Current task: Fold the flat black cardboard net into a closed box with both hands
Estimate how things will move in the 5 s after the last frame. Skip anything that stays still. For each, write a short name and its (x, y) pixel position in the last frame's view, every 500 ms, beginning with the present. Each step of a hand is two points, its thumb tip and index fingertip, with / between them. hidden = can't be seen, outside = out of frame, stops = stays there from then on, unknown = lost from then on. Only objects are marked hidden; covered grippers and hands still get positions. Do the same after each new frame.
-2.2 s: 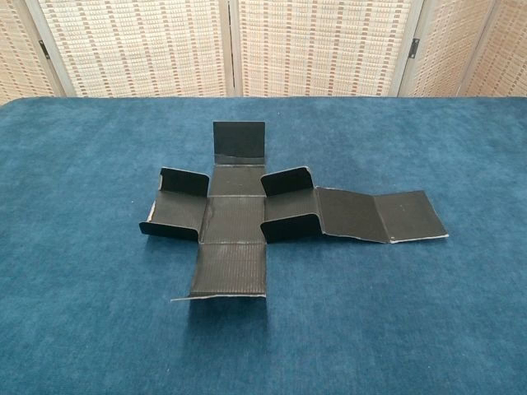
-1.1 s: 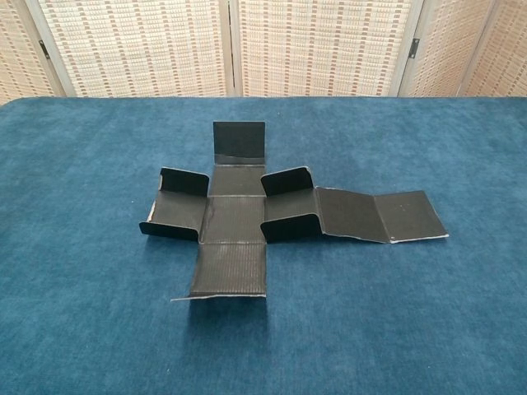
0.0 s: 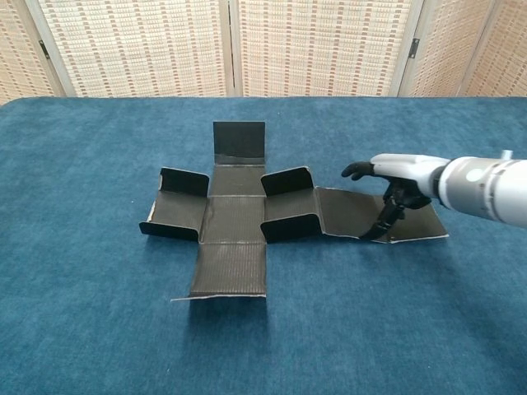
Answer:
black cardboard box: (270, 211) (270, 211) (270, 211) (263, 212) (253, 209) (236, 205) (232, 205) (234, 208) (237, 211) (237, 214) (231, 213)
left robot hand: outside outside outside outside (19, 187)/(45, 116) (80, 198)/(104, 127) (116, 209)/(135, 139) (146, 211)/(166, 134) (164, 223)/(191, 148) (176, 238)/(207, 166) (181, 249)/(204, 182)
right robot hand: (361, 238)/(343, 174) (345, 241)/(328, 180) (336, 244)/(320, 185) (327, 236)/(313, 180) (310, 223)/(295, 163) (296, 215)/(273, 149) (293, 214)/(270, 148) (291, 215)/(261, 149) (284, 204)/(235, 150) (275, 194)/(210, 152) (265, 191)/(196, 155)

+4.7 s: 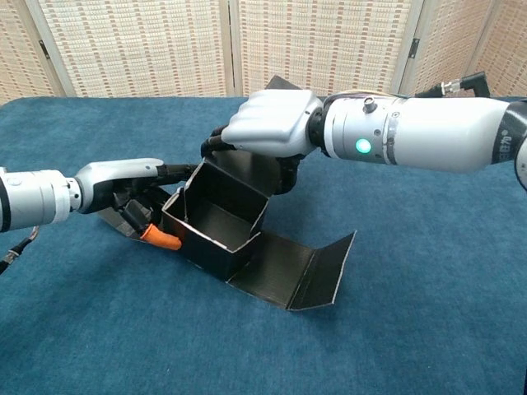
black cardboard box: (235, 214) (228, 213) (219, 202) (195, 172) (149, 104) (142, 77) (150, 94) (161, 112) (172, 135) (175, 167) (186, 193)
left robot hand: (179, 244)/(208, 172) (183, 252)/(202, 188) (177, 241)/(190, 184) (156, 206)/(171, 163) (128, 120)/(169, 125) (125, 86)/(178, 111) (130, 112)/(180, 126) (140, 149)/(163, 134) (148, 178)/(161, 139) (152, 217)/(167, 160) (160, 246)/(186, 181)
right robot hand: (272, 192)/(203, 153) (260, 191)/(191, 156) (273, 186)/(198, 130) (316, 144)/(260, 74) (382, 100)/(403, 68) (329, 79)/(376, 57) (252, 47)/(303, 16) (233, 63)/(280, 25) (223, 118)/(252, 69) (219, 173)/(185, 107) (230, 217)/(189, 160)

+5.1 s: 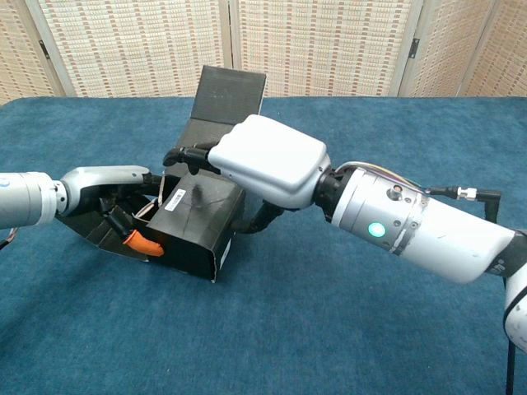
black cardboard box: (189, 197) (192, 200) (194, 204) (195, 206) (198, 204) (203, 204) (209, 206) (204, 204) (217, 198) stops
left robot hand: (161, 251)/(191, 185) (170, 250)/(198, 188) (170, 254)/(197, 189) (172, 257)/(199, 190) (176, 254)/(201, 189) (181, 256)/(203, 193) (184, 257)/(207, 194) (182, 253)/(203, 192) (176, 245)/(196, 185) (156, 223)/(178, 151) (137, 202)/(158, 123)
right robot hand: (233, 225)/(194, 172) (235, 221)/(180, 180) (239, 225)/(196, 193) (240, 225)/(200, 201) (244, 233)/(206, 210) (249, 239)/(221, 225) (251, 241)/(233, 230) (249, 235)/(233, 224) (273, 226)/(251, 209) (307, 227)/(264, 153) (333, 252)/(324, 170)

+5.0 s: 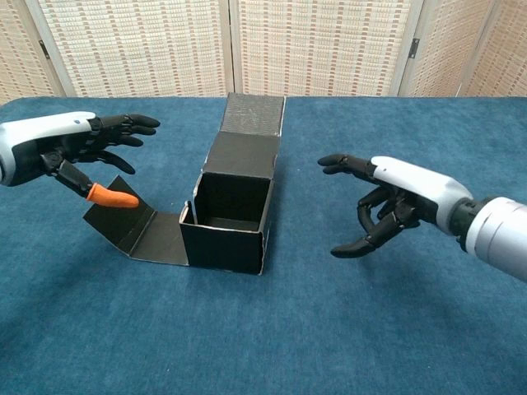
black cardboard box: (217, 202) (217, 202) (217, 202) (214, 190) (218, 149) (223, 89) (242, 98) (239, 115) (228, 141) (220, 157) (221, 175)
left robot hand: (137, 202)/(158, 123) (132, 197)/(152, 118) (127, 193)/(147, 115) (119, 185)/(140, 110) (110, 173)/(129, 117) (126, 230)/(143, 200) (135, 165)/(154, 136) (141, 122)/(169, 93) (155, 117)/(184, 86) (162, 153)/(199, 124) (174, 190)/(204, 173)
right robot hand: (333, 252)/(324, 170) (273, 253)/(289, 191) (240, 253)/(259, 188) (233, 237)/(253, 178) (228, 186)/(249, 152) (235, 120)/(263, 101) (263, 133)/(292, 114) (256, 157)/(282, 130) (240, 183)/(264, 144) (234, 206)/(253, 155) (233, 229)/(247, 171)

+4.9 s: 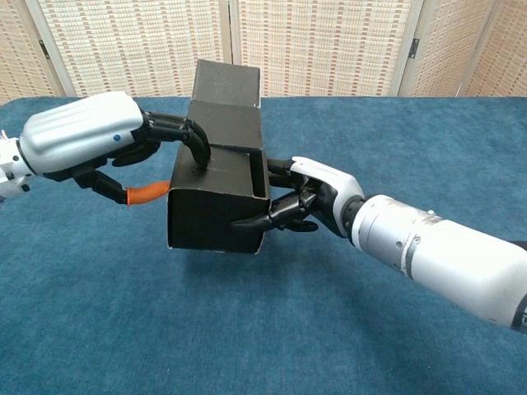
black cardboard box: (220, 171) (224, 192) (227, 199) (227, 200) (223, 195) (222, 185) (217, 184) (215, 189) (216, 191) (219, 187) (220, 187)
left robot hand: (173, 184)/(203, 167) (181, 211)/(209, 197) (184, 233)/(208, 221) (183, 240)/(202, 231) (180, 229)/(201, 215) (164, 205)/(200, 171) (143, 183)/(181, 130) (130, 194)/(161, 130) (142, 221)/(167, 160) (173, 235)/(194, 174) (181, 245)/(203, 183)
right robot hand: (232, 225)/(247, 168) (237, 241)/(247, 184) (239, 249)/(249, 193) (238, 253)/(249, 196) (233, 248)/(245, 191) (231, 238)/(243, 182) (228, 242)/(241, 180) (240, 252)/(255, 185) (279, 199)/(290, 138) (319, 126)/(326, 75) (325, 135)/(330, 87)

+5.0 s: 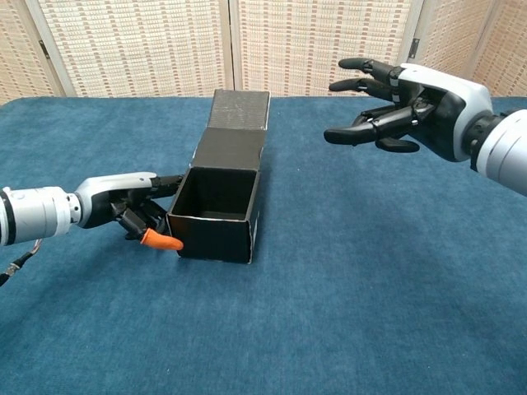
black cardboard box: (220, 187) (228, 186) (226, 165) (221, 162) (213, 189) (205, 203) (206, 208) (208, 209) (210, 205) (224, 197) (223, 200)
left robot hand: (181, 245)/(203, 183) (195, 237)/(212, 182) (189, 222)/(204, 161) (185, 217)/(200, 154) (187, 225)/(199, 166) (186, 229)/(196, 171) (162, 234)/(180, 168) (133, 218)/(161, 143) (117, 202)/(148, 122) (89, 180)/(117, 97) (0, 144)/(6, 70)
right robot hand: (325, 135)/(330, 87) (337, 146)/(341, 103) (293, 144)/(304, 114) (240, 121)/(256, 106) (195, 121)/(207, 105) (198, 180)/(201, 147) (214, 211)/(209, 167) (222, 221)/(205, 179) (224, 220)/(205, 186) (242, 162)/(228, 130) (454, 118)/(430, 77)

